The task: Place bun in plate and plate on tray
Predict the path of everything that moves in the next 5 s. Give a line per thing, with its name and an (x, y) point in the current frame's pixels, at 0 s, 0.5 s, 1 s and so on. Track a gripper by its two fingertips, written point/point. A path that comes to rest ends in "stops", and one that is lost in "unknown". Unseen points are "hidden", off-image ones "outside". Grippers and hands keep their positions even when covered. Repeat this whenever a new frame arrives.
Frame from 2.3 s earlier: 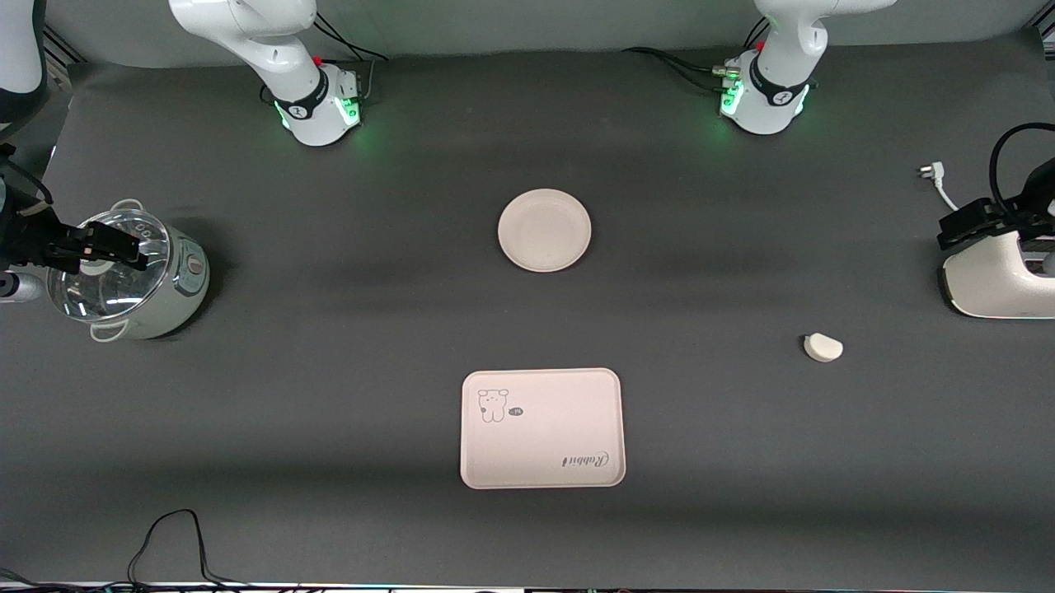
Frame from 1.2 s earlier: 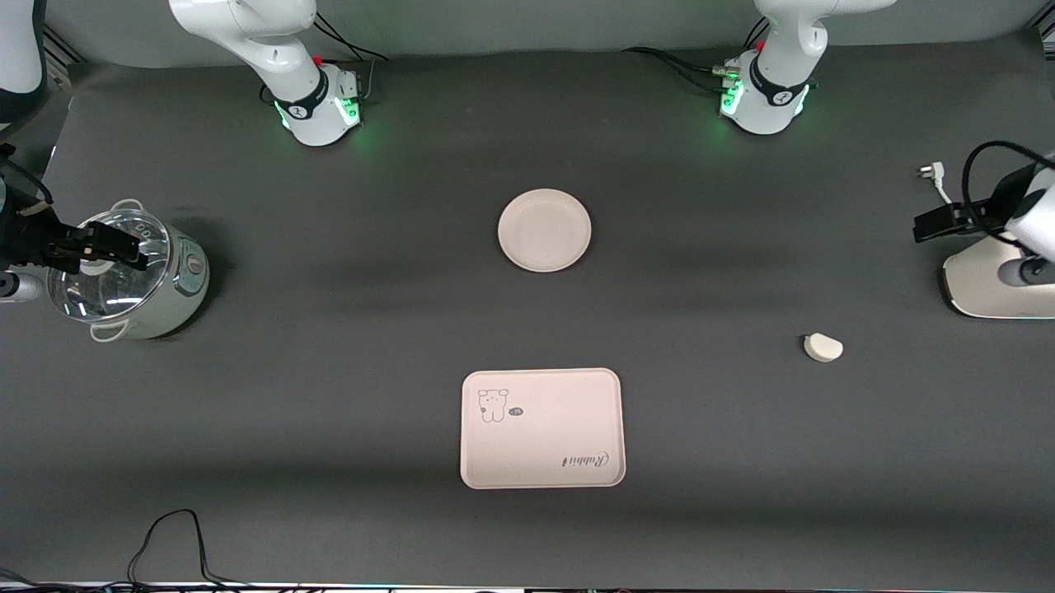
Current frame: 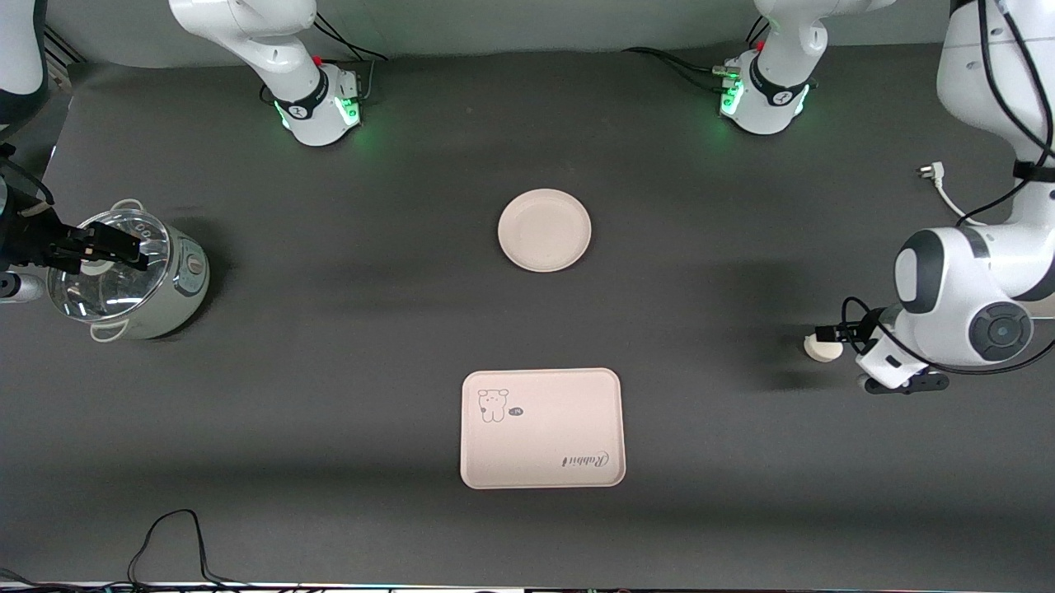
small white bun: (823, 348) (823, 348) (823, 348) (845, 325) (906, 263) (867, 214) (842, 186) hidden hidden hidden (546, 237)
robot's left gripper: (823, 332)/(870, 328) (808, 348)/(852, 343) (808, 347)/(844, 343) (820, 337)/(838, 335) (888, 266)/(912, 262) (905, 182)/(931, 180) (711, 184)/(734, 179) (566, 196)/(586, 190) (533, 231)/(549, 225) (527, 234)/(552, 224) (546, 248)/(585, 228)

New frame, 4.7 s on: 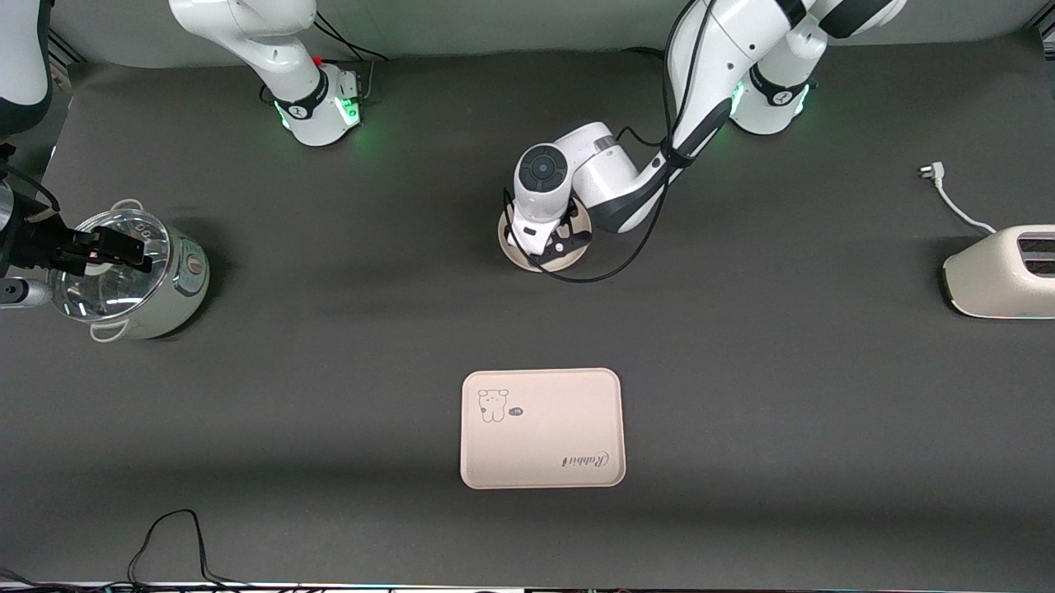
robot's left gripper: (522, 238)/(559, 222) (596, 259)/(639, 236) (789, 277)/(845, 258) (905, 250)/(969, 237) (902, 242)/(968, 230) (904, 246)/(969, 233) (914, 251)/(979, 238) (922, 264)/(988, 252) (918, 271)/(983, 258) stops
robot's right gripper: (86, 269)/(147, 267) (89, 269)/(149, 266) (184, 241)/(244, 234) (354, 171)/(413, 166) (443, 132)/(497, 121) (442, 140)/(492, 129) (466, 175)/(510, 166) (474, 212)/(513, 205) (477, 226)/(514, 222) (484, 230)/(515, 226) (501, 231)/(504, 231)

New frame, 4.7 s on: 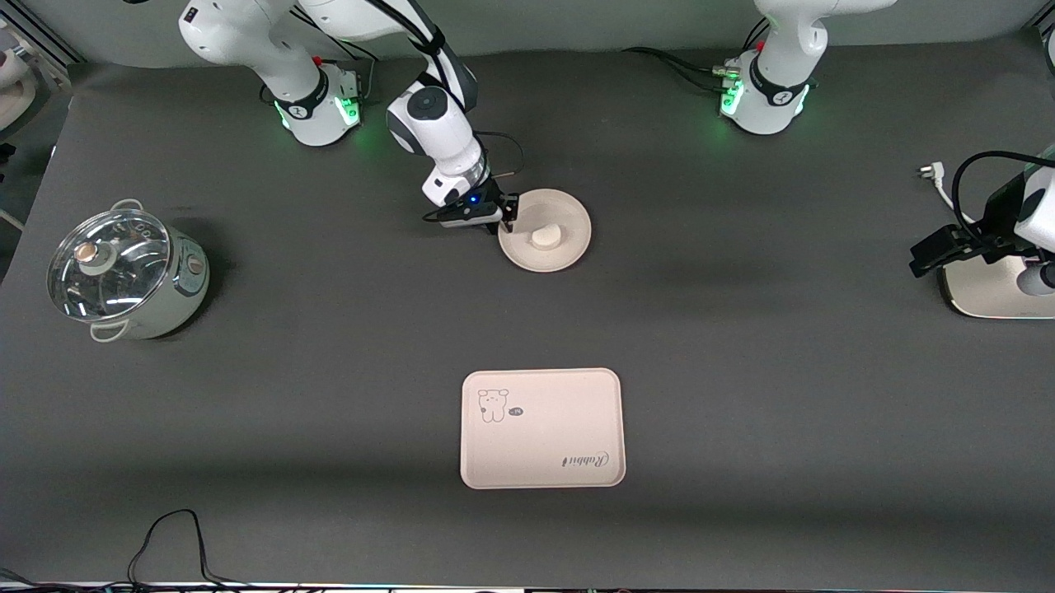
small white bun: (546, 237) (548, 237) (538, 240) (530, 239) (537, 283) (543, 362) (548, 403) (548, 417) stops
round cream plate: (544, 229) (546, 230) (535, 233) (528, 231) (536, 274) (541, 352) (546, 393) (546, 408) (544, 416) stops
robot's right gripper: (493, 231)/(511, 229) (503, 232)/(505, 232) (494, 236)/(496, 236) (476, 223)/(478, 223) (487, 257)/(489, 257) (486, 350)/(488, 350) (495, 395)/(497, 395) (493, 404)/(495, 404) (493, 408)/(498, 409) (470, 405)/(503, 410) (394, 366)/(443, 370)

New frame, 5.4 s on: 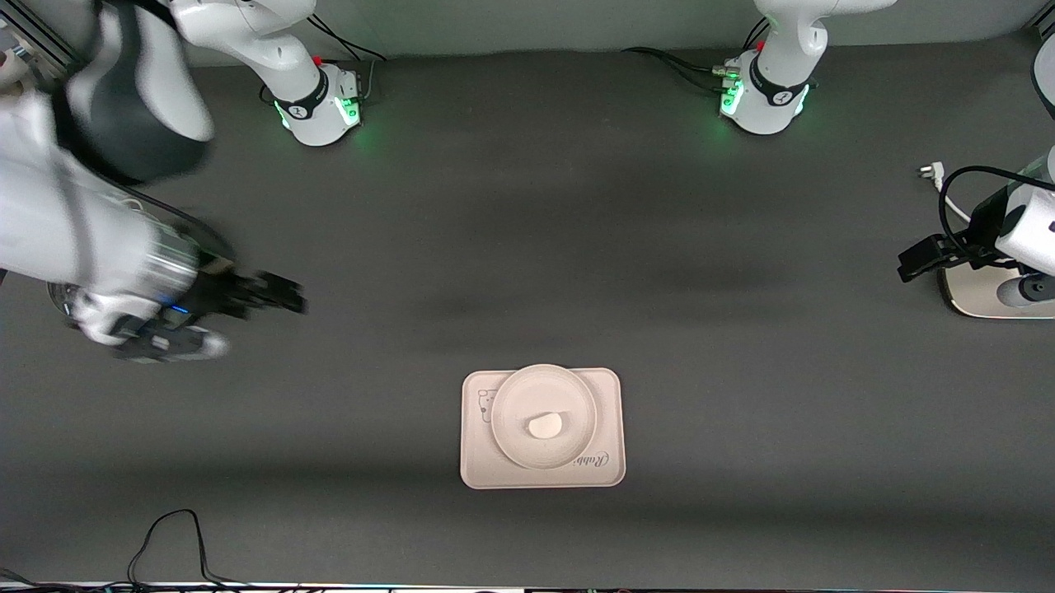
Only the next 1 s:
robot's left gripper: (905, 275)/(969, 264) (910, 270)/(975, 258) (922, 253)/(989, 241)
robot's right gripper: (247, 311)/(300, 307) (128, 255)/(189, 248) (103, 255)/(164, 251)

